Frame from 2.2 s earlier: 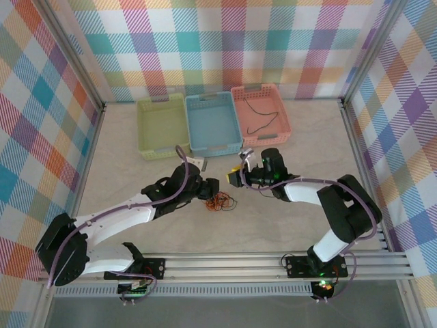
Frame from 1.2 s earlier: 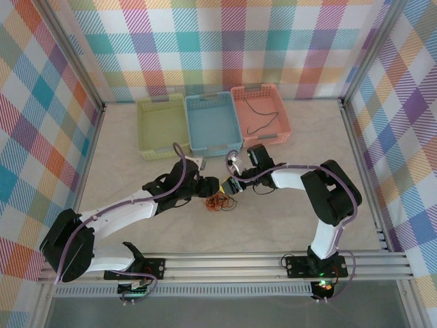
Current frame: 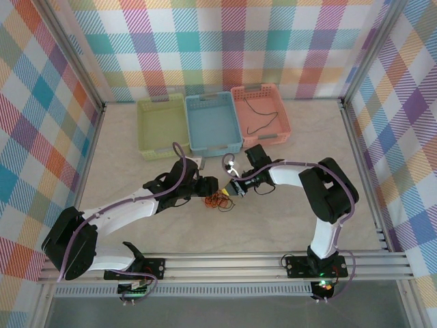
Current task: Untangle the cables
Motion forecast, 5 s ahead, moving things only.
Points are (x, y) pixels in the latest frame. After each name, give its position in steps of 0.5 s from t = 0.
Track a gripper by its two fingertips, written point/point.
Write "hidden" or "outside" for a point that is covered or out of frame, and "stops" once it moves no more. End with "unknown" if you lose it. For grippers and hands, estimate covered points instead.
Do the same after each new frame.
orange cable: (216, 200) (216, 198) (214, 198) (215, 197) (217, 193) (219, 189) (222, 186) (223, 185) stops
black cable: (225, 202) (225, 198) (224, 197) (223, 197) (225, 193) (227, 189) (229, 187) (229, 187) (229, 187) (230, 188) (231, 190)
orange cable: (216, 201) (216, 199) (215, 199) (215, 198) (218, 194) (220, 190) (222, 187) (224, 187) (226, 187) (227, 187) (229, 190)
black cable: (221, 201) (220, 198) (219, 197) (219, 197) (221, 193) (223, 189) (225, 187) (226, 187) (227, 187) (228, 188) (229, 190)
robot's left gripper: (205, 183)/(216, 183) (206, 187)/(215, 186) (206, 187)/(217, 187) (206, 176)/(219, 177) (211, 169)/(225, 173) (211, 167)/(225, 174) (214, 167)/(227, 173) (214, 166)/(223, 171) (213, 168)/(219, 170) (203, 163)/(206, 164) (197, 163)/(197, 163)
robot's right gripper: (223, 191)/(223, 191) (224, 184)/(224, 183) (223, 183)/(223, 183) (224, 180)/(224, 180) (230, 171)/(230, 171) stops

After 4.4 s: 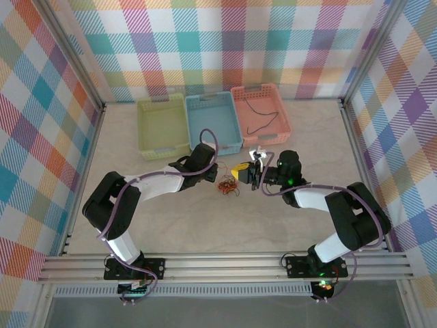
black cable: (229, 187) (231, 190) (232, 192) (232, 192) (233, 191) (228, 195) (227, 195) (224, 195) (224, 195) (229, 194) (225, 186)
orange cable: (227, 187) (229, 189) (231, 191) (231, 191) (231, 191) (228, 194) (227, 195) (225, 195) (224, 195) (230, 195) (225, 187)
black cable: (227, 187) (229, 190) (230, 192) (230, 192) (231, 191) (227, 195) (225, 195) (223, 195) (223, 195) (228, 195) (224, 186)
robot's left gripper: (208, 165)/(213, 167) (199, 163)/(200, 163) (197, 161)/(198, 161) (204, 166)/(212, 169) (216, 172)/(226, 179) (213, 168)/(222, 174) (213, 170)/(214, 170) (211, 167)/(211, 167) (212, 164)/(212, 164) (222, 170)/(222, 170) (226, 163)/(227, 164)
robot's right gripper: (232, 171)/(232, 170) (232, 170)/(232, 170) (229, 175)/(230, 174) (230, 173)/(230, 172) (229, 173)/(230, 173) (226, 176)/(226, 176) (226, 177)/(226, 176) (226, 178)/(226, 175) (219, 186)/(221, 176) (223, 175)/(228, 167) (223, 174)/(228, 168)

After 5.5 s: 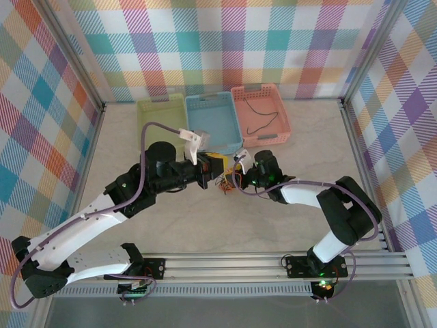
orange cable: (231, 181) (230, 180) (236, 183) (227, 183) (227, 184) (236, 190) (246, 202) (229, 200) (195, 211) (214, 164) (219, 143)
robot's left gripper: (228, 160)/(228, 160) (224, 165)/(224, 166) (215, 160)/(215, 161) (209, 160)/(209, 161) (212, 162)/(212, 162) (222, 167)/(222, 167) (239, 185)/(239, 186) (221, 178)/(221, 178) (190, 166)/(189, 166) (199, 140)/(199, 140) (197, 79)/(197, 79)
robot's right gripper: (225, 175)/(230, 170) (227, 173)/(233, 168) (230, 172)/(236, 168) (230, 172)/(236, 168) (224, 177)/(231, 168) (220, 179)/(226, 168) (227, 169)/(235, 163) (234, 169)/(239, 165) (239, 168)/(244, 165) stops

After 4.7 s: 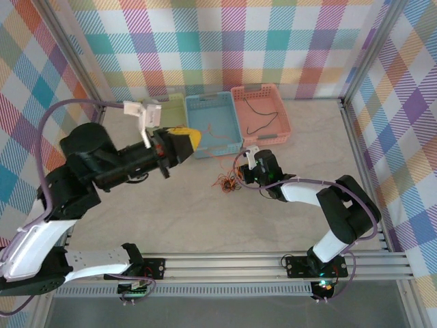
orange cable: (221, 152) (218, 139) (215, 127) (213, 125) (209, 133) stops
robot's left gripper: (201, 134)/(201, 134) (195, 77)/(196, 77) (207, 66)/(207, 66) (212, 105)/(213, 105) (197, 117)/(210, 113) (200, 155)/(209, 152) (206, 166)/(214, 164) (205, 168)/(213, 165) stops
robot's right gripper: (239, 168)/(245, 165) (239, 167)/(245, 165) (240, 168)/(245, 166) (240, 168)/(245, 166) (238, 168)/(244, 166) (233, 171)/(238, 168) (232, 167)/(241, 165) (235, 166)/(246, 164) (232, 172)/(240, 167) stops

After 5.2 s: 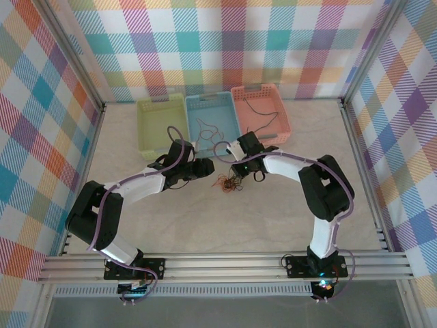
black cable: (233, 181) (231, 173) (229, 171) (226, 171) (222, 169) hidden hidden (220, 172) (237, 164) (247, 154) (245, 155)
orange cable: (224, 182) (224, 180) (223, 181) (221, 184) (221, 177) hidden hidden (220, 186) (227, 183) (235, 186) (235, 186)
black cable: (230, 184) (229, 179) (227, 177) (224, 179) (219, 174) hidden hidden (211, 183) (215, 197) (222, 191) (222, 191)
robot's left gripper: (204, 170)/(213, 167) (211, 170)/(220, 169) (219, 169)/(229, 171) (214, 167)/(225, 170) (214, 164)/(221, 166) (213, 162)/(223, 164) (210, 162)/(219, 163) (208, 164)/(216, 165) (207, 164)/(215, 165) (202, 163)/(208, 163) (190, 162)/(194, 161)
robot's right gripper: (236, 169)/(239, 167) (236, 164)/(236, 164) (232, 163)/(232, 163) (229, 165)/(230, 165) (227, 167)/(227, 167) (223, 171)/(223, 170) (220, 178)/(220, 178) (230, 176)/(230, 175) (271, 152)/(271, 152) (292, 147)/(293, 147) (306, 152)/(306, 152)

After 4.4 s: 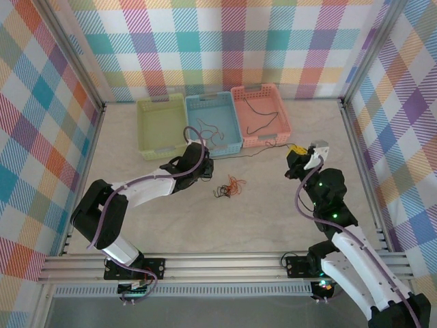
black cable: (247, 154) (246, 155) (244, 155) (240, 157) (258, 166) (261, 166) (253, 162) (253, 160) (251, 160) (246, 160) (219, 133)
orange cable: (235, 186) (235, 186) (235, 186) (235, 186) (237, 185) (235, 185) (235, 185) (235, 185) (235, 185) (236, 184) (221, 178)
robot's left gripper: (203, 163)/(209, 163) (197, 162)/(201, 162) (183, 160)/(191, 159) (188, 158)/(203, 157) (210, 186)/(224, 189) (175, 199)/(190, 201) (223, 174)/(238, 181) (238, 156)/(255, 168) (248, 164)/(248, 165) (241, 155)/(242, 156) (223, 119)/(224, 119)
robot's right gripper: (291, 146)/(291, 146) (304, 148)/(305, 149) (303, 153)/(303, 153) (276, 151)/(276, 151) (281, 153)/(282, 153) (286, 158)/(286, 158) (267, 151)/(267, 151) (263, 151)/(263, 151) (261, 152)/(261, 152) (260, 151)/(271, 151) (260, 157)/(272, 159)

